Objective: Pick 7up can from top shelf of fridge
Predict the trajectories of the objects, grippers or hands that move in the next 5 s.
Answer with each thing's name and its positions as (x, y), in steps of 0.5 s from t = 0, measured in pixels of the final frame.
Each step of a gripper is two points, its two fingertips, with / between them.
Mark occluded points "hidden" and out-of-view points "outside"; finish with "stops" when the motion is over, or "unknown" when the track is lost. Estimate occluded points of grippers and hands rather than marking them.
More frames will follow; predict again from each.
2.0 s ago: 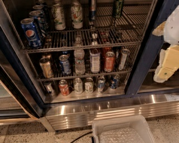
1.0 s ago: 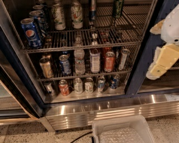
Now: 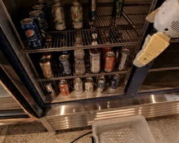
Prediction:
yellow two-finger gripper: (135, 64)/(146, 18) (117, 64)/(132, 23) (102, 61)/(121, 25) (89, 56)/(110, 25) (81, 54)/(105, 27) (78, 50)/(105, 26) (74, 43)/(105, 22) (69, 40)/(101, 20) (65, 38)/(98, 22) (64, 34)/(96, 23) (62, 31)/(95, 23)

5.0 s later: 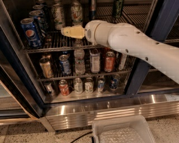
yellow two-finger gripper: (62, 31)/(95, 23) (57, 33)/(93, 21) (57, 34)/(94, 21) (56, 35)/(93, 22) (55, 34)/(92, 23) (53, 34)/(90, 21) (48, 29)/(84, 16) (47, 28)/(83, 15) (46, 27)/(82, 13) (41, 27)/(77, 12) (41, 25)/(75, 12)

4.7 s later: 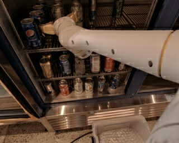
yellow two-finger gripper: (39, 27)/(75, 12) (42, 25)/(76, 12) (45, 23)/(76, 12) (48, 21)/(76, 11) (48, 21)/(76, 11) (50, 20)/(73, 11) (51, 19)/(71, 11) (51, 18)/(69, 10) (48, 17)/(67, 9) stops

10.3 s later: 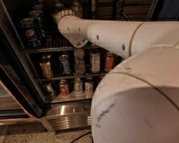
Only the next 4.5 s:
white and green 7up can: (61, 16) (60, 16) (59, 14) (60, 13) (63, 15) (66, 16) (67, 17) (68, 18) (70, 22) (71, 19)
yellow two-finger gripper: (52, 15)/(67, 10) (51, 14)/(66, 10) (49, 12)/(65, 8) (50, 10)/(66, 7) (54, 12)/(69, 8) (56, 13)/(72, 9) (58, 14)/(73, 9) (59, 16)/(74, 11) (62, 20)/(76, 14) (62, 16)/(77, 11)

